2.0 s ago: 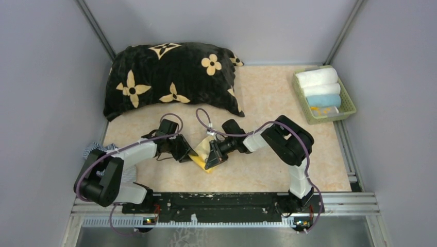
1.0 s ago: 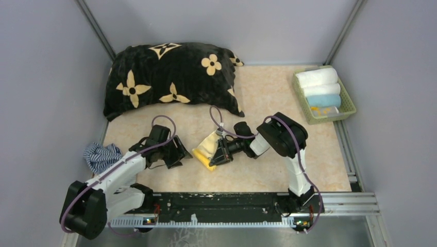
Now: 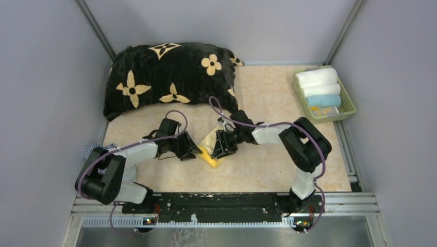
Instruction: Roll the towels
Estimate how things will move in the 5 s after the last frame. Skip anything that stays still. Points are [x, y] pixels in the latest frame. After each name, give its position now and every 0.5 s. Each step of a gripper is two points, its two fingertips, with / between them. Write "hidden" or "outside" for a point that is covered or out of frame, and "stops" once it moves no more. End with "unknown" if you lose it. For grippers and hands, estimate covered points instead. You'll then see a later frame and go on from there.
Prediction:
yellow towel: [212, 147] [216, 147] [217, 145] [218, 144] [210, 149] [206, 156] [208, 155] [212, 152] [210, 150] [213, 147] [215, 144]
robot's left gripper: [195, 156]/[201, 152] [197, 155]/[202, 151] [197, 155]/[203, 151] [198, 155]/[205, 150] [186, 158]/[196, 151] [184, 167]/[192, 159] [190, 164]/[197, 156] [191, 163]/[197, 156] [192, 162]/[198, 155] stops
robot's right gripper: [212, 157]/[217, 157] [205, 160]/[209, 155] [211, 163]/[215, 158] [213, 161]/[217, 156] [207, 166]/[209, 164] [206, 169]/[207, 169] [209, 168]/[210, 168] [212, 160]/[218, 156] [207, 169]/[211, 161] [213, 167]/[217, 158] [215, 164]/[219, 154]

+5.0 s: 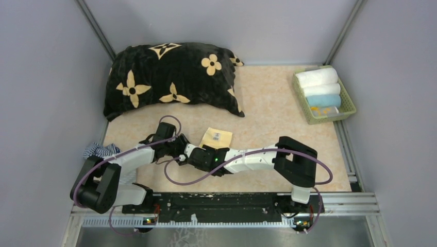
yellow towel: [215, 144] [215, 144] [214, 145] [209, 149] [203, 153] [204, 154] [206, 153] [206, 152] [205, 153] [197, 160] [198, 161]
robot's left gripper: [193, 160]/[199, 153] [193, 160]/[200, 153] [192, 160]/[199, 152] [186, 156]/[194, 148] [187, 163]/[195, 154] [192, 157]/[197, 151] [193, 156]/[197, 152] [194, 156]/[198, 151] [192, 155]/[199, 148] [182, 152]/[189, 143] [182, 161]/[189, 151]
robot's right gripper: [215, 164]/[219, 154] [215, 163]/[220, 151] [218, 157]/[218, 155] [206, 162]/[206, 162] [205, 165]/[205, 165] [206, 162]/[208, 162] [200, 161]/[206, 151] [205, 169]/[210, 158] [208, 162]/[209, 160] [200, 169]/[201, 168] [205, 168]/[206, 168]

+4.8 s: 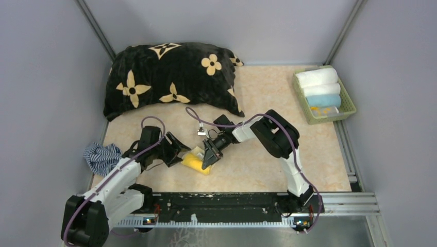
yellow towel: [197, 161] [199, 161] [201, 161] [203, 160] [202, 160] [201, 158] [204, 157] [206, 159] [233, 140] [283, 110] [336, 100]
robot's left gripper: [182, 159]/[190, 149] [181, 166]/[189, 155] [189, 165]/[195, 158] [194, 160]/[199, 156] [195, 160]/[199, 155] [195, 159]/[200, 153] [191, 158]/[199, 150] [189, 161]/[197, 151] [170, 140]/[184, 132] [155, 134]/[174, 130] [154, 133]/[172, 129]
robot's right gripper: [203, 169]/[204, 169] [206, 168]/[206, 168] [206, 168]/[207, 168] [208, 164]/[214, 161] [197, 165]/[204, 155] [204, 165]/[209, 155] [207, 161]/[210, 158] [204, 165]/[206, 164] [232, 142]/[236, 141] [285, 110]/[289, 112] [332, 107]/[335, 109]

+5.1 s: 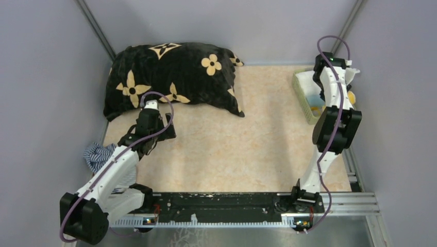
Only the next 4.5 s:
yellow towel: [343, 98] [330, 103] [324, 105] [323, 107] [322, 107] [322, 107] [321, 107] [321, 107] stops
robot's left gripper: [154, 133]/[173, 130] [154, 135]/[173, 132] [154, 135]/[173, 132] [154, 135]/[173, 132] [154, 134]/[172, 130] [153, 130]/[172, 126] [153, 129]/[172, 126] [151, 126]/[170, 123] [139, 123]/[159, 117] [137, 130]/[155, 122]
robot's right gripper: [334, 107]/[338, 109] [328, 106]/[331, 108] [320, 108]/[322, 110] [318, 110]/[320, 113] [317, 109]/[319, 111] [315, 107]/[319, 113] [316, 100]/[322, 109] [320, 87]/[333, 105] [317, 103]/[337, 118] [299, 114]/[321, 124]

